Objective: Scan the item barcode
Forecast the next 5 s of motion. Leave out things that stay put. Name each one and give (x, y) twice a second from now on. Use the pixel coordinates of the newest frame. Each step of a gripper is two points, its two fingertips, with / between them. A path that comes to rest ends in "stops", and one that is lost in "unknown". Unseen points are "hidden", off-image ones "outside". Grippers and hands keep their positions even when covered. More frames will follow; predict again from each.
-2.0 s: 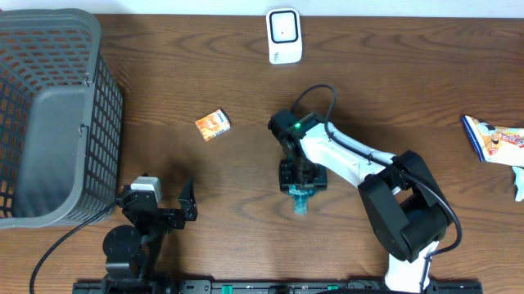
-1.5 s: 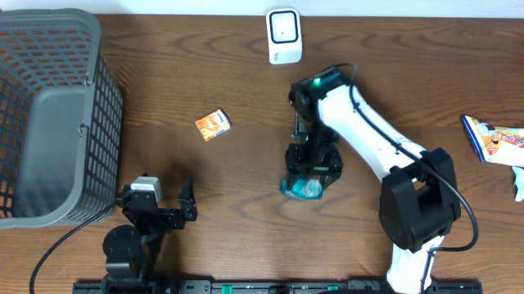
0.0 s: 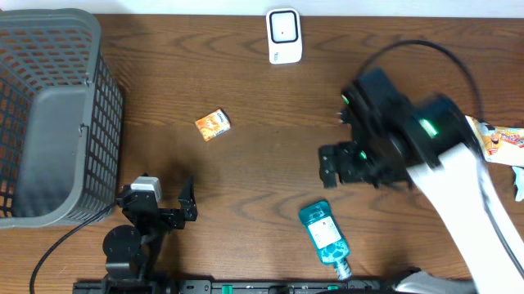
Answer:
blue mouthwash bottle: (325, 236) (325, 236) (325, 236) (323, 233) (317, 227) (310, 209) (305, 187) (304, 185) (304, 185) (304, 185) hidden
robot's right gripper: (322, 174)/(371, 171) (298, 206)/(339, 202) (300, 220)/(339, 214) (296, 218)/(332, 208) (302, 221)/(325, 214) (286, 184)/(309, 178) (276, 156)/(313, 146) (283, 151)/(326, 146) (299, 173)/(348, 178) (315, 182)/(354, 205) (279, 196)/(320, 203)

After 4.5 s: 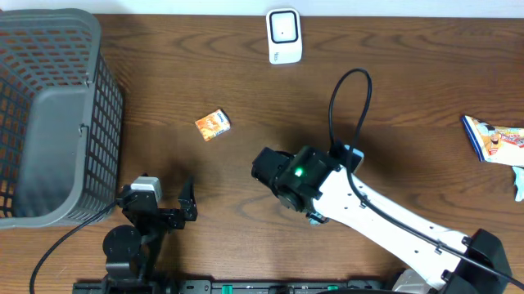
blue mouthwash bottle: (304, 185) hidden (304, 185) (304, 185) (304, 185) (304, 185) (305, 184) (300, 185) (296, 192) (301, 205) (318, 223)
robot's right gripper: (315, 182)/(354, 205) (279, 196)/(320, 203) (270, 203)/(312, 201) (267, 202)/(308, 199) (289, 210)/(329, 205) (290, 205)/(327, 199) (298, 205)/(320, 202) (294, 209)/(316, 207) (292, 196)/(316, 196) (298, 185)/(318, 186) (304, 184)/(320, 184)

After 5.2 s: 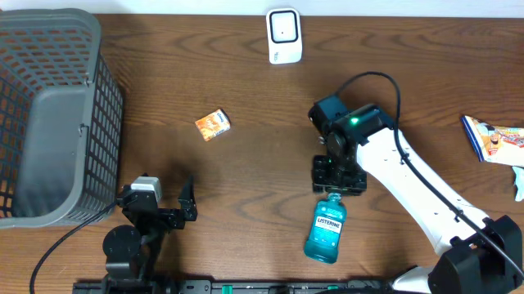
blue mouthwash bottle: (327, 230) (327, 230) (327, 230) (325, 229) (311, 215) (294, 181) (303, 153) (322, 133) (334, 117) (338, 107) (328, 89)
robot's right gripper: (317, 190)/(337, 192) (310, 215)/(341, 225) (311, 207)/(347, 221) (311, 205)/(339, 215) (302, 194)/(321, 198) (268, 162)/(282, 158) (288, 140)/(290, 127) (318, 127)/(317, 112) (331, 107)/(329, 93) (332, 85)/(344, 83) (318, 69)/(338, 69)

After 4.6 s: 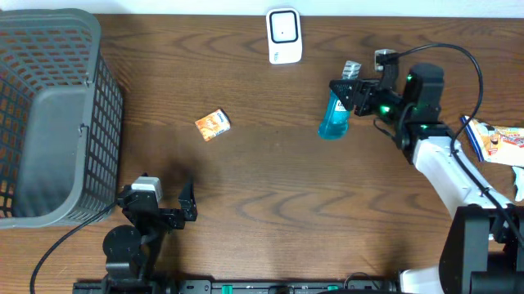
blue mouthwash bottle: (339, 105) (325, 85) (306, 59) (282, 30) (299, 38) (336, 51) (437, 86) (465, 118) stops
colourful snack bag: (497, 142) (497, 142) (497, 142) (497, 142) (497, 142) (497, 142) (497, 142) (499, 145) (502, 152) stops
robot's right gripper: (333, 81)/(348, 81) (318, 68)/(338, 68) (289, 33)/(309, 34) (276, 2)/(295, 4) (274, 9)/(293, 11) (332, 14)/(354, 18) (442, 73)/(462, 82) (474, 81)/(507, 103) (360, 48)/(388, 68) (225, 112)/(255, 106) (220, 113)/(240, 104)

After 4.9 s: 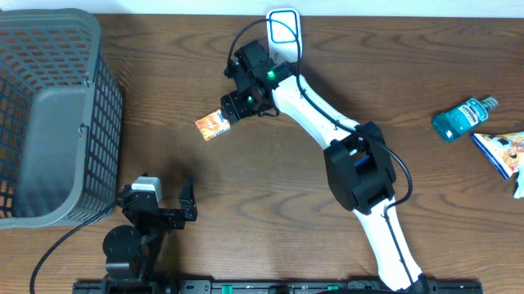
small orange packet: (213, 125) (213, 125) (212, 127) (221, 137) (244, 152) (259, 155) (265, 154) stops
robot's right gripper: (223, 114)/(244, 106) (213, 117)/(228, 108) (215, 125)/(217, 123) (227, 128)/(227, 128) (252, 150)/(252, 150) (270, 151)/(276, 151) (268, 140)/(307, 138) (311, 144)/(358, 139) (306, 146)/(347, 156) (291, 136)/(322, 136) (273, 144)/(294, 142)

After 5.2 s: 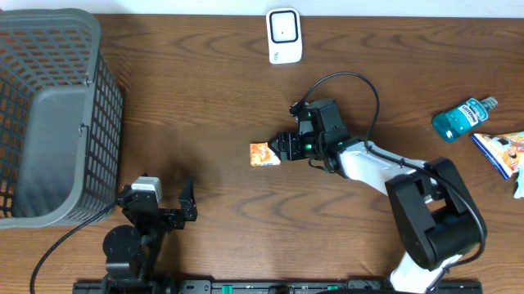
small orange packet: (265, 154) (265, 158) (265, 162) (276, 163) (280, 162) (280, 163) (280, 163) (282, 163) (295, 164) (316, 139) (308, 91)
robot's right gripper: (269, 144)/(289, 142) (267, 148)/(277, 146) (273, 152)/(273, 152) (287, 163)/(287, 163) (287, 165)/(287, 165) (287, 165)/(287, 165) (287, 165)/(287, 165) (288, 163)/(288, 163) (309, 157)/(309, 157) (342, 142)/(342, 142) (320, 92)/(320, 92)

